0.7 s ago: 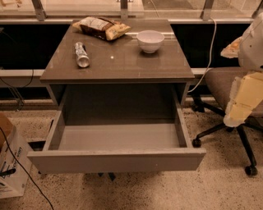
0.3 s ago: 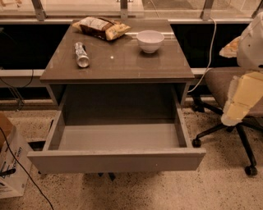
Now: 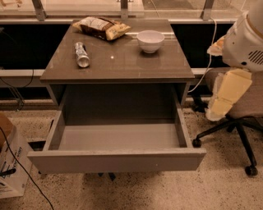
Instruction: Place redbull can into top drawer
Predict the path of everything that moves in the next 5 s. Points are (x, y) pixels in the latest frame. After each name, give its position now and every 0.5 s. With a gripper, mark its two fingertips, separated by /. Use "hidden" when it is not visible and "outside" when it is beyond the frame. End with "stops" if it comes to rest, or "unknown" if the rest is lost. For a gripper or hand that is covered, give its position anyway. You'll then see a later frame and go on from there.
robot gripper: (212, 117)/(209, 51) (185, 105)/(185, 45) (160, 92)/(163, 36) (144, 83)/(150, 30) (142, 83)/(150, 30) (121, 76)/(131, 29) (101, 69)/(112, 29) (83, 63)/(94, 28) (74, 60)/(78, 27) (69, 63)/(75, 29) (68, 64)/(78, 35)

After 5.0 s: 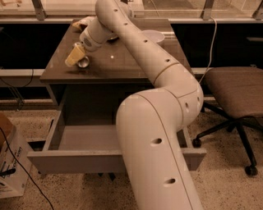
silver Red Bull can: (81, 55) (79, 53) (83, 50) (90, 47) (94, 60) (97, 82) (91, 97) (83, 109) (78, 115) (78, 117) (84, 125)
robot gripper: (68, 64)/(78, 35) (74, 59)/(80, 45) (81, 55)/(85, 46) (89, 52)/(93, 43) (96, 66)/(99, 55) (101, 89)/(104, 75) (97, 104)/(99, 90) (87, 114)/(90, 102) (82, 120)/(85, 109) (80, 122)/(84, 112) (79, 125)/(86, 110)

